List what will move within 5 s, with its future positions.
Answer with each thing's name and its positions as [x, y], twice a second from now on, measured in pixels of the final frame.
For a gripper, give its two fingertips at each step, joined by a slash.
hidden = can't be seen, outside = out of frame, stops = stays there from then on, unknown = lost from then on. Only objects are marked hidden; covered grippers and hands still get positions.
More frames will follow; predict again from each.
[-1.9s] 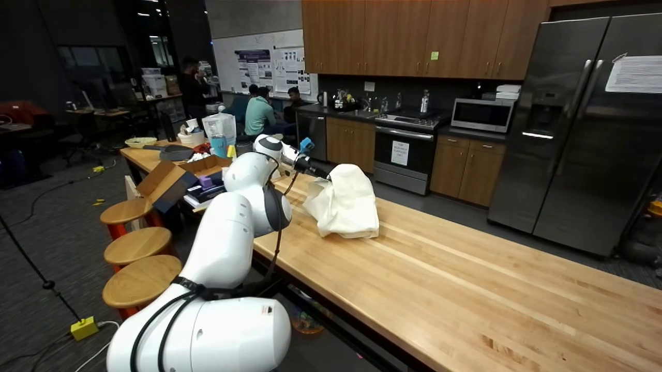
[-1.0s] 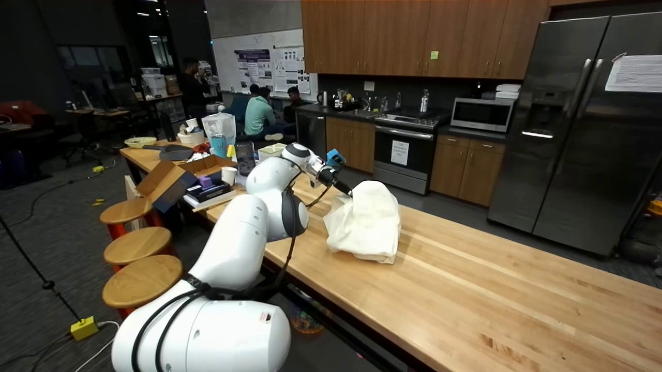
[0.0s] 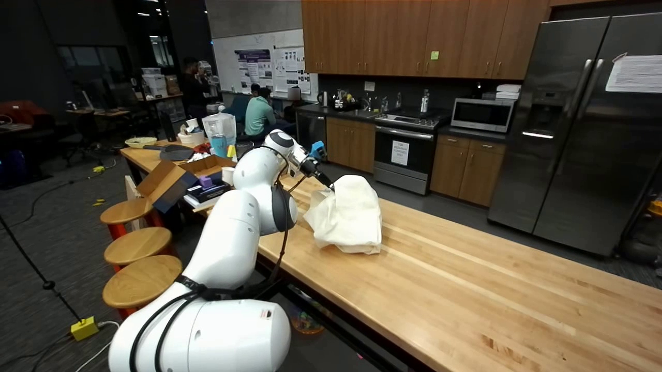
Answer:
cream cloth: [346, 216] [351, 222] [357, 235] [367, 245] [373, 250] [364, 246] [352, 240] [344, 224] [338, 213] [332, 220] [319, 226]
gripper: [339, 191]/[339, 191] [344, 199]/[344, 198] [353, 211]/[353, 211] [370, 223]/[369, 223] [378, 226]/[377, 226] [367, 232]/[366, 232] [350, 221]/[349, 221] [345, 195]/[344, 195] [347, 186]/[346, 186] [348, 202]/[347, 202] [330, 207]/[330, 207]

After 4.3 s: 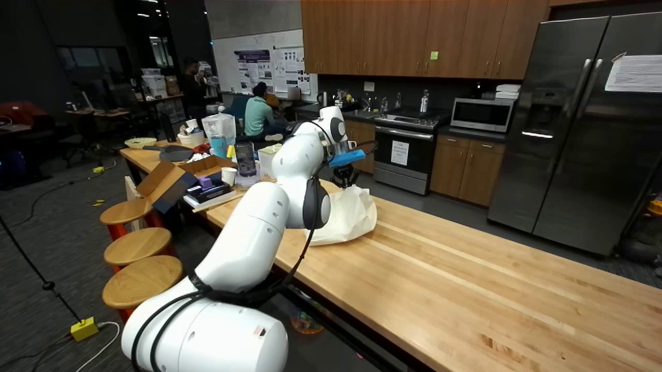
cream cloth: [337, 217] [323, 226] [314, 226] [306, 226] [310, 217] [327, 214] [342, 227] [348, 234] [338, 228] [330, 218] [334, 213]
gripper: [350, 195]/[349, 195] [336, 207]/[335, 208] [320, 209]/[319, 209] [309, 212]/[309, 212] [313, 192]/[313, 192] [323, 188]/[323, 188] [345, 205]/[345, 205] [353, 212]/[353, 212] [331, 203]/[330, 203] [319, 192]/[319, 192] [330, 190]/[330, 190]

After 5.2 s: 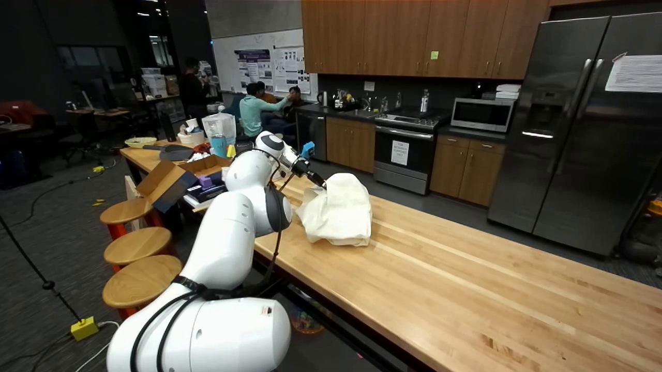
gripper: [331, 189]/[331, 189] [327, 186]/[328, 186] [312, 165]/[315, 165] [309, 140]/[311, 145] [322, 123]/[322, 133] [325, 111]/[326, 123] [336, 105]/[334, 119] [371, 117]/[361, 133] [384, 154]/[365, 164] [380, 175]/[359, 181] [360, 167]/[342, 176]

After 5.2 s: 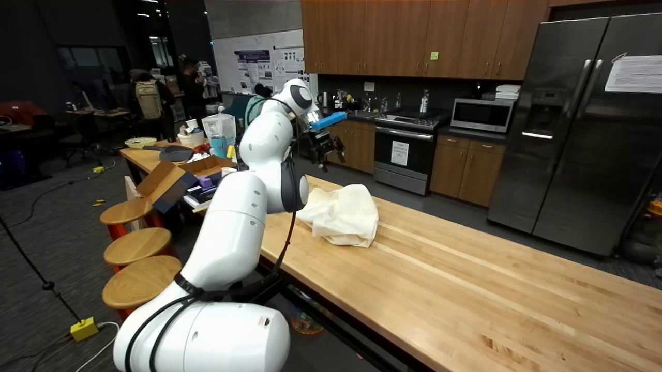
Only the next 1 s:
gripper: [344, 163]/[328, 172] [321, 154]/[312, 163] [320, 146]/[315, 155]

